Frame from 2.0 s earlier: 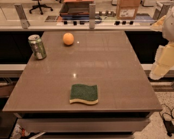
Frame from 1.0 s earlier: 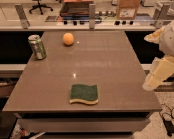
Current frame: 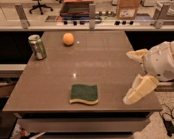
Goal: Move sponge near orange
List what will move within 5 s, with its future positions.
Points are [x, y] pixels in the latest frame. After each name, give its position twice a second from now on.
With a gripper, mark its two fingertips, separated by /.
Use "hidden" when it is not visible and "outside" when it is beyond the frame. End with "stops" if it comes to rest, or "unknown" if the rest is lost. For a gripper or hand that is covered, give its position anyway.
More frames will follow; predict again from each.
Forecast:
green and yellow sponge: [84, 94] [84, 94] [84, 94] [84, 94] [84, 94] [84, 94] [83, 92] [83, 92] [83, 91] [83, 88] [84, 79]
robot gripper: [125, 102]/[127, 54] [112, 105]/[117, 59] [100, 108]/[107, 63] [90, 111]/[99, 67] [84, 111]/[93, 68] [79, 112]/[87, 70] [74, 108]/[81, 74] [73, 101]/[78, 78] [73, 99]/[77, 80] [73, 95]/[77, 77] [74, 86]/[80, 69]

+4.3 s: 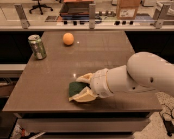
green and yellow sponge: [83, 91] [84, 82] [85, 73] [87, 63] [92, 48] [94, 37] [90, 36] [86, 38] [84, 41] [84, 45] [83, 46]
robot gripper: [73, 98]/[77, 80] [74, 89]/[79, 71] [75, 79]/[81, 63] [77, 68]/[84, 52] [82, 53]/[90, 37] [85, 41]/[93, 26] [82, 40]/[89, 27] [78, 42]/[85, 30] [76, 45]/[83, 33] [76, 47]/[82, 37] [76, 48]/[82, 38]

